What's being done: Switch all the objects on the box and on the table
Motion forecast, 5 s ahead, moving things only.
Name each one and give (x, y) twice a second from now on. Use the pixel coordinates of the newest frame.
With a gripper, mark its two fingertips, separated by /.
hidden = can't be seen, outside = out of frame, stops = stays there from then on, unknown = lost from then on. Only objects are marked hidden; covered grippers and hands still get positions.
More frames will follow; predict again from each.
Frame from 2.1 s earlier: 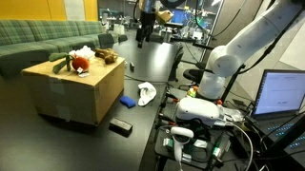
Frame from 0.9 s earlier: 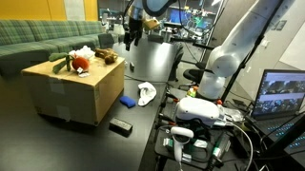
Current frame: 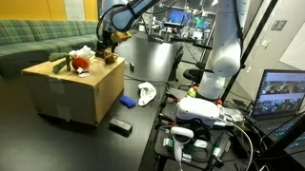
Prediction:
brown plush animal: (107, 56) (107, 56) (107, 55) (113, 52) (119, 49) (124, 47) (129, 61) (134, 74) (139, 86) (139, 92) (139, 93)
gripper: (112, 52)/(103, 56) (110, 52)/(100, 55) (112, 52)/(102, 56) (112, 54)/(107, 56) (112, 52)/(111, 53) (125, 46)/(124, 47) (135, 59)/(134, 59) (139, 76)/(138, 76) (140, 84)/(138, 85) (141, 83)/(134, 87) (142, 79)/(135, 84)

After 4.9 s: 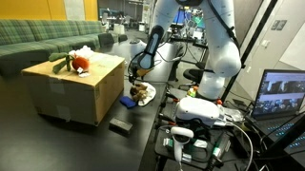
white cloth: (147, 93) (147, 93) (147, 93) (147, 93) (147, 94) (147, 94) (147, 94) (146, 92) (145, 91) (142, 83) (136, 70)
gripper: (142, 80)/(134, 85) (145, 78)/(138, 82) (153, 82)/(149, 87) (153, 86)/(151, 92) (149, 90)/(149, 96) (149, 89)/(149, 96) (148, 91)/(148, 98) (147, 93)/(147, 96) (145, 90)/(145, 91) (142, 76)/(142, 77) (137, 64)/(136, 64)

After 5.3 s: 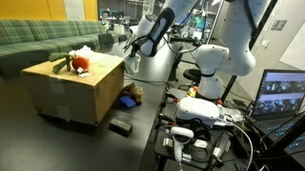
white cloth: (132, 63) (124, 48) (121, 48) (117, 52) (114, 55) stops
gripper: (131, 56)/(131, 57) (125, 38)/(124, 39) (121, 38)/(121, 39) (115, 44)/(114, 45) (110, 49)/(108, 50) (110, 46)/(103, 50) (105, 40)/(95, 44) (96, 42)/(86, 46) (92, 47)/(82, 51) (90, 48)/(79, 52) (89, 53)/(79, 57)

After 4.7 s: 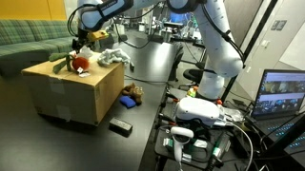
white and red plush toy: (82, 54) (83, 54) (84, 50) (87, 41) (107, 39) (131, 48) (145, 67) (142, 81) (141, 95) (141, 107) (138, 115)
gripper: (89, 50)/(79, 54) (88, 54)/(80, 57) (84, 52)/(82, 53) (87, 41)/(86, 41) (107, 39)/(106, 40) (131, 49)/(130, 49) (145, 67)/(144, 68) (144, 81)/(144, 82) (140, 95)/(140, 96) (141, 107)/(141, 108) (138, 116)/(138, 117)

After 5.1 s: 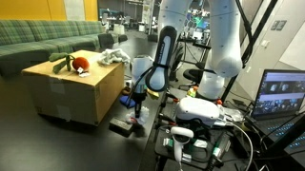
white and red plush toy: (138, 116) (134, 117) (132, 116) stops
gripper: (138, 116)/(137, 117) (134, 115)/(133, 118) (129, 111)/(128, 119) (128, 103)/(125, 111) (132, 96)/(127, 103) (132, 99)/(127, 107) (133, 99)/(126, 106) (134, 98)/(127, 104) (133, 99)/(125, 104) (130, 100)/(125, 103) (127, 104)/(126, 104)

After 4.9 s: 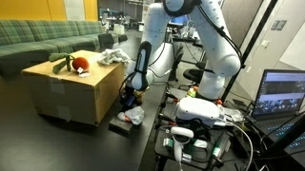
blue sponge: (127, 100) (128, 97) (130, 87) (131, 68) (118, 53) (99, 49) (81, 56) (79, 51) (85, 51) (89, 54) (93, 56)
red plush fruit with green leaves: (71, 63) (71, 63) (71, 63) (71, 63) (71, 63) (71, 63) (67, 65) (65, 62) stops
gripper: (127, 103)/(126, 104) (129, 104)/(128, 105) (132, 94)/(131, 95) (136, 77)/(135, 78) (123, 58)/(122, 59) (101, 56)/(100, 57) (85, 61)/(84, 62) (83, 56)/(82, 57) (90, 56)/(89, 57) (94, 58)/(91, 61) (97, 50)/(89, 57)

